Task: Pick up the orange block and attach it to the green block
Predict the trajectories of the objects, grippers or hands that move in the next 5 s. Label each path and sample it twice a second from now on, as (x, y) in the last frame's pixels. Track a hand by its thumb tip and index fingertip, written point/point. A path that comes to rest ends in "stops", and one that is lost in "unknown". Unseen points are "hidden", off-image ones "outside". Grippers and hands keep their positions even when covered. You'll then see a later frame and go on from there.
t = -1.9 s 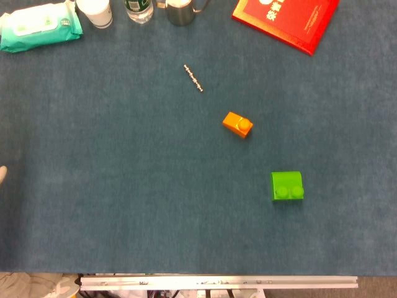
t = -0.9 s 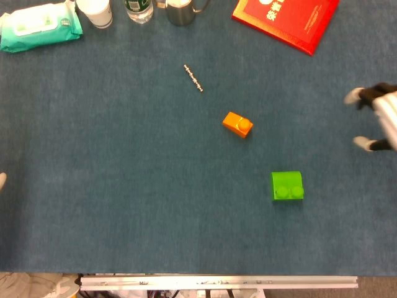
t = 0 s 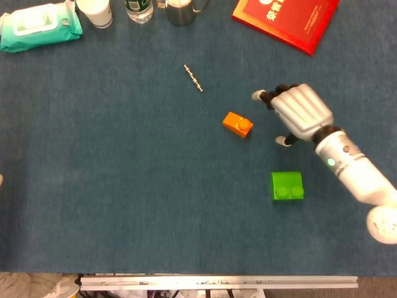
orange block: (238, 125) (238, 125) (233, 130) (231, 134) (230, 135) (231, 135) (245, 140) (282, 157) (301, 179) (298, 191) (293, 199)
right robot hand: (277, 140)/(253, 97) (261, 144)/(234, 103) (245, 150)/(217, 111) (241, 147)/(216, 114) (240, 144)/(222, 122) (240, 141)/(227, 126) (253, 146)/(241, 130) (291, 164)/(279, 147) (309, 188)/(300, 169) (307, 199)/(298, 181) (302, 207)/(293, 188)

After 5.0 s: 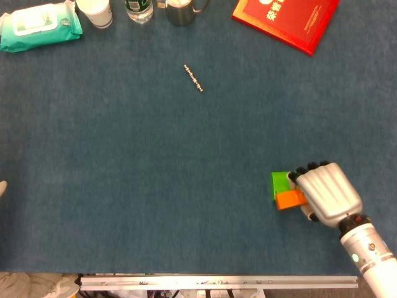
orange block: (293, 199) (291, 212) (300, 201) (304, 192) (301, 184) (299, 179) stops
green block: (287, 186) (287, 186) (287, 183) (286, 174) stops
right robot hand: (302, 207)/(293, 188) (301, 219)/(291, 202) (310, 209)/(299, 191) (313, 199)/(304, 181) (310, 191)/(301, 174) (308, 187)/(299, 169) stops

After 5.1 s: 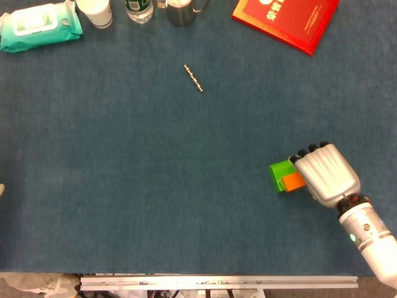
right robot hand: (308, 188)/(296, 169) (309, 187)/(297, 168) (309, 187)/(297, 167) (309, 188)/(297, 167) (310, 189)/(297, 167) (310, 190)/(297, 167) (310, 190)/(296, 167) (310, 191)/(296, 168) (311, 191)/(291, 160) (322, 184)/(293, 136) (333, 174)/(306, 118)

